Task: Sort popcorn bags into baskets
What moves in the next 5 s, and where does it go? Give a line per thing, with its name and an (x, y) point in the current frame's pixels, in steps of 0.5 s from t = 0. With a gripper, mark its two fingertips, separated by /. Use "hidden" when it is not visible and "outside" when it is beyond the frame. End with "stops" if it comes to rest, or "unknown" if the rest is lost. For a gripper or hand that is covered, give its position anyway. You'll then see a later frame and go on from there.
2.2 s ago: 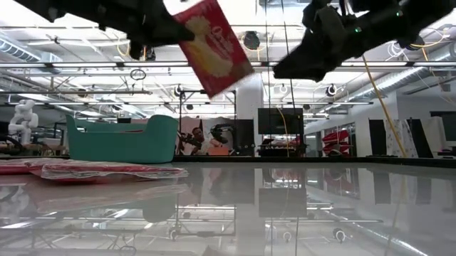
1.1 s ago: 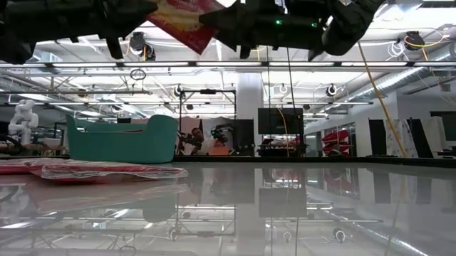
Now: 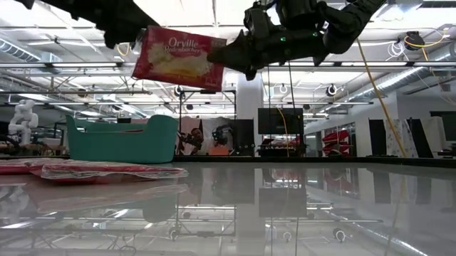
red popcorn bag: (180, 58) (181, 61) (178, 63) (167, 64) (153, 62) (144, 87) (135, 111) (129, 126) (128, 129) (127, 129) (124, 129)
robot's left gripper: (159, 41)/(161, 31) (156, 28)/(153, 17) (161, 52)/(157, 42) (161, 51)/(161, 51) (139, 54)/(139, 53) (122, 82)/(123, 82) (123, 110)/(125, 109) (122, 113)/(129, 114) (141, 103)/(147, 102) (129, 127)/(131, 128) (120, 116)/(121, 117)
robot's right gripper: (208, 55)/(208, 56) (208, 59)/(208, 60) (208, 56)/(208, 57) (210, 63)/(212, 65) (216, 85)/(221, 89) (212, 79)/(216, 83) (214, 84)/(217, 87) (214, 84)/(217, 87) (214, 83)/(216, 87) stops

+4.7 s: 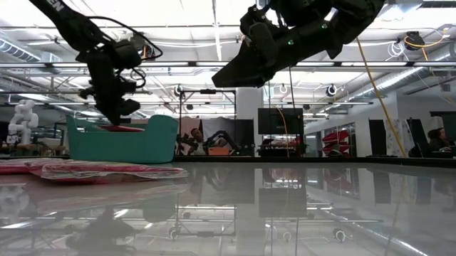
red popcorn bag: (108, 171) (108, 171) (108, 171) (108, 171) (105, 171) (101, 170) (101, 169) (102, 168) (103, 169) (106, 169) (106, 162)
robot's left gripper: (117, 124)/(118, 124) (134, 99)/(134, 99) (129, 96)/(129, 96) (104, 134)/(102, 131) (138, 163)/(137, 164) (155, 131)/(156, 128) (101, 166)/(100, 164) (112, 174)/(112, 174) (121, 164)/(120, 162) (98, 173)/(95, 172) (116, 167)/(114, 166)
robot's right gripper: (213, 80)/(215, 85) (212, 77)/(215, 83) (218, 61)/(221, 72) (200, 68)/(204, 81) (193, 83)/(198, 90) (198, 111)/(207, 118) (170, 122)/(183, 142) (145, 153)/(162, 173) (167, 158)/(179, 171) (168, 155)/(182, 171) (166, 158)/(169, 162)

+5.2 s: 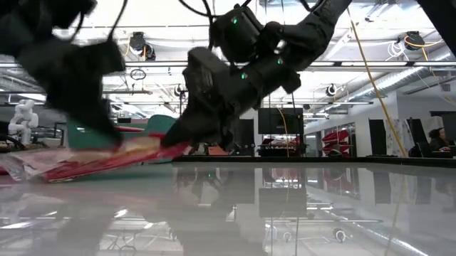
red popcorn bag: (104, 157) (136, 123) (168, 89) (199, 55) (185, 47) (170, 38) (137, 68) (133, 109) (123, 112) (130, 111) (118, 127)
robot's left gripper: (122, 142)/(120, 139) (126, 63)/(126, 60) (135, 87)/(139, 76) (170, 67)/(173, 55) (177, 56)/(177, 55) (147, 30)/(147, 29) (122, 54)/(122, 55) (123, 94)/(123, 94) (113, 98)/(113, 99) (116, 96)/(117, 96) (112, 101)/(116, 102)
robot's right gripper: (164, 146)/(164, 147) (190, 84)/(190, 84) (227, 53)/(227, 53) (235, 35)/(235, 35) (235, 33)/(235, 33) (241, 62)/(245, 66) (247, 78)/(250, 81) (255, 89)/(258, 91) (259, 91)/(261, 93) (259, 90)/(261, 92) (257, 86)/(259, 89)

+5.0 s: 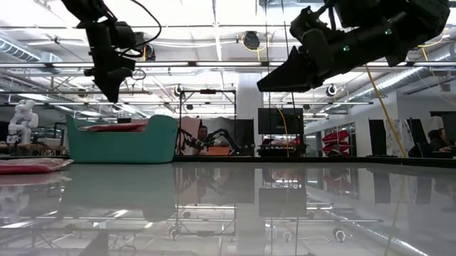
robot's left gripper: (112, 101)/(116, 102) (114, 115)/(117, 114) (102, 122)/(105, 124) (113, 123)/(113, 123) (112, 123)/(112, 123) (115, 125)/(116, 125) (127, 114)/(127, 114) (100, 112)/(101, 110) (95, 120)/(104, 122) (108, 113)/(123, 118) (113, 120)/(126, 130)
robot's right gripper: (257, 86)/(259, 89) (258, 85)/(259, 88) (258, 80)/(258, 83) (257, 77)/(257, 81) (256, 75)/(256, 79) (255, 72)/(255, 76) (255, 72)/(255, 76) (257, 68)/(257, 74) (266, 55)/(263, 64) (253, 65)/(254, 68) (252, 64)/(251, 68)

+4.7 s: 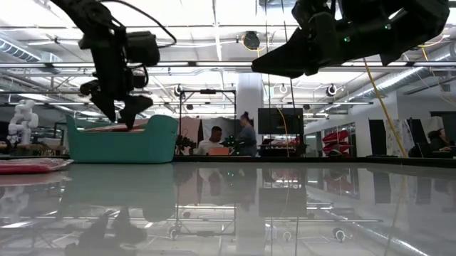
red popcorn bag: (119, 127) (119, 127) (118, 124) (130, 118) (125, 125) (123, 127) (123, 127) (123, 127) hidden hidden hidden
red popcorn bag: (23, 166) (23, 166) (23, 166) (23, 166) (23, 166) (23, 166) (23, 166) (22, 166) (75, 142) (127, 120) (152, 109)
robot's left gripper: (116, 120)/(131, 127) (108, 123)/(117, 130) (113, 122)/(113, 122) (133, 104)/(133, 104) (112, 104)/(111, 110) (113, 109)/(117, 115) (81, 130)/(78, 131) (57, 174)/(52, 175) (116, 137)/(115, 137) (171, 77)/(171, 77) (185, 67)/(185, 67)
robot's right gripper: (252, 65)/(252, 68) (251, 59)/(250, 64) (251, 59)/(250, 63) (251, 59)/(250, 63) (251, 59)/(250, 63) (251, 60)/(251, 64) (253, 56)/(252, 62) (264, 40)/(259, 50) (261, 51)/(261, 61) (229, 71)/(236, 82) (183, 85)/(192, 99)

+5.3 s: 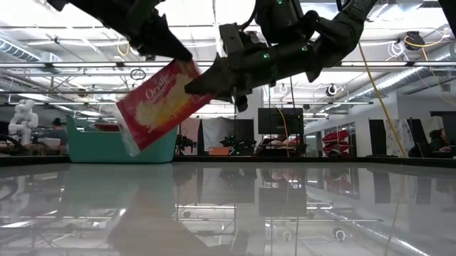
red popcorn bag: (163, 104) (175, 74) (188, 44) (196, 19) (187, 16) (144, 68) (135, 100) (133, 113) (131, 120) stops
robot's left gripper: (192, 57)/(192, 57) (153, 43)/(160, 37) (134, 59)/(143, 55) (161, 24)/(165, 14) (168, 9)/(168, 8) (132, 57)/(133, 56) (126, 91)/(128, 89) (124, 104)/(128, 101) (128, 91)/(137, 86) (143, 35)/(143, 33) (137, 46)/(137, 45)
robot's right gripper: (186, 92)/(188, 96) (202, 80)/(202, 81) (218, 42)/(218, 43) (215, 18)/(215, 19) (212, 24)/(212, 27) (215, 70)/(218, 76) (210, 71)/(212, 77) (208, 72)/(210, 78) (207, 73)/(208, 80) (217, 61)/(217, 65) (255, 54)/(255, 55)

